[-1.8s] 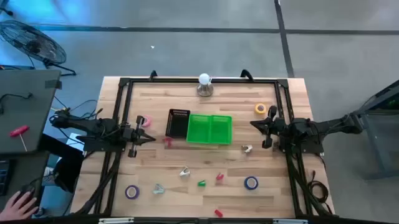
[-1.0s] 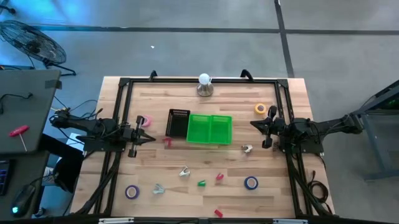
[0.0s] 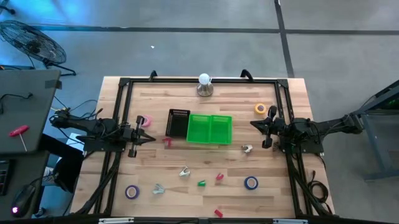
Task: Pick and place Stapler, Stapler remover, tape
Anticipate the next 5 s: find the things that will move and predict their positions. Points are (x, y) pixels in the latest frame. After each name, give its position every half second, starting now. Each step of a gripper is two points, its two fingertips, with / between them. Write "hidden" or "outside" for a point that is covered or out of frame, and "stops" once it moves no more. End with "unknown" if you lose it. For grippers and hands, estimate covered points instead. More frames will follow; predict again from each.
robot's right gripper: (250, 123)/(250, 123) (250, 123)/(250, 123) (250, 123)/(250, 123) (250, 123)/(250, 123) (251, 118)/(254, 112) (256, 110)/(260, 103) (264, 83)/(272, 77) (259, 76)/(266, 70) (257, 91)/(263, 88) (256, 108)/(261, 104) (256, 111)/(260, 107)

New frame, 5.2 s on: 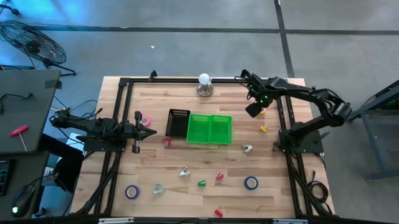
yellow tape roll: (260, 109) hidden hidden hidden hidden hidden hidden (193, 135) stops
robot's left gripper: (157, 133)/(157, 133) (157, 133)/(157, 133) (157, 133)/(157, 133) (157, 131)/(157, 131) (156, 123)/(156, 123) (157, 126)/(157, 129) (157, 122)/(157, 132) (172, 124)/(174, 135) (189, 127)/(191, 138) (193, 127)/(194, 138) (194, 126)/(194, 127)
robot's right gripper: (256, 110)/(261, 106) (256, 114)/(260, 110) (255, 114)/(259, 111) (253, 112)/(253, 111) (238, 116)/(239, 115) (219, 125)/(219, 123) (204, 139)/(204, 137) (194, 143)/(193, 141) stops

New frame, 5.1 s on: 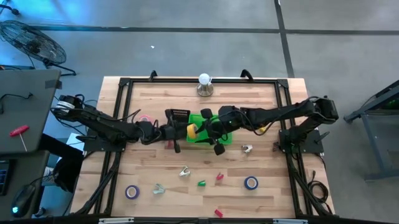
yellow tape roll: (193, 131) (184, 123) (177, 117) (180, 118) (180, 122) stops
robot's left gripper: (193, 124)/(193, 125) (177, 112)/(178, 114) (174, 110)/(175, 112) (176, 108)/(178, 114) (168, 108)/(172, 118) (159, 128)/(163, 138) (162, 131)/(166, 141) (159, 132)/(163, 142) (160, 133)/(164, 142) stops
robot's right gripper: (195, 143)/(193, 136) (201, 132)/(201, 122) (201, 130)/(202, 120) (202, 131)/(202, 122) (203, 131)/(203, 121) (204, 131)/(204, 122) (204, 137)/(203, 128) stops

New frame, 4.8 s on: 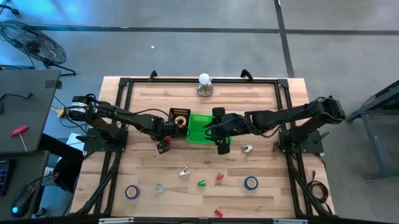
pink mini stapler: (168, 141) (168, 141) (168, 141) (166, 145) hidden hidden (196, 116) (197, 124) (201, 125) stops
robot's left gripper: (161, 133)/(165, 143) (164, 134)/(167, 142) (166, 139)/(166, 139) (161, 144)/(161, 144) (171, 139)/(171, 139) (179, 116)/(179, 116) (194, 112)/(194, 112) (195, 125)/(195, 125) (197, 125)/(197, 129) (189, 125)/(189, 130) (173, 125)/(173, 131)
robot's right gripper: (205, 138)/(203, 129) (205, 138)/(203, 129) (205, 140)/(203, 130) (205, 140)/(204, 131) (205, 140)/(204, 131) (207, 119)/(210, 110) (223, 110)/(228, 101) (225, 111)/(230, 102) (225, 111)/(230, 103) (240, 109)/(245, 101) (257, 117)/(262, 110)

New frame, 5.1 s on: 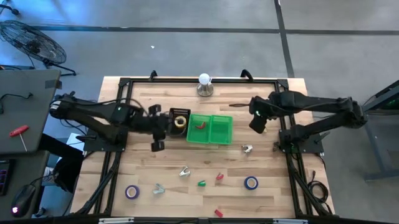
yellow mini stapler: (263, 129) hidden hidden hidden hidden hidden hidden (220, 124) (206, 128) (201, 131) (197, 131)
robot's left gripper: (170, 127)/(171, 133) (164, 129)/(165, 135) (164, 125)/(165, 131) (164, 126)/(165, 132) (164, 126)/(165, 132) (164, 127)/(165, 133) (164, 128)/(165, 134) (165, 128)/(166, 134) (165, 129)/(167, 135) (165, 130)/(166, 136) (164, 132)/(165, 138)
robot's right gripper: (257, 117)/(262, 110) (260, 125)/(265, 120) (262, 130)/(267, 125) (263, 131)/(268, 126) (262, 133)/(267, 127) (264, 130)/(265, 129) (251, 126)/(252, 125) (218, 126)/(218, 124) (204, 131)/(204, 130) (201, 135)/(200, 129) (200, 132)/(200, 123)

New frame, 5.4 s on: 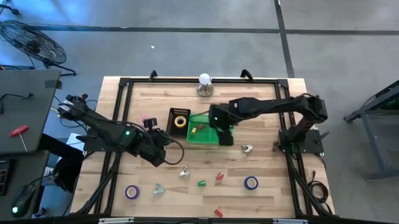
robot's left gripper: (165, 135)/(166, 141) (166, 135)/(167, 141) (167, 135)/(168, 141) (168, 135)/(169, 141) (168, 136)/(169, 142) (168, 136)/(169, 142) (168, 137)/(169, 143) (169, 139)/(170, 145) (169, 139)/(170, 145) (168, 142)/(169, 148) (166, 143)/(166, 149)
robot's right gripper: (219, 137)/(219, 127) (243, 150)/(244, 140) (252, 155)/(253, 146) (247, 154)/(248, 146) (248, 155)/(249, 147) (248, 155)/(249, 147) (248, 154)/(249, 146) (247, 146)/(247, 145) (239, 141)/(239, 139) (220, 131)/(221, 130) (217, 131)/(218, 126)

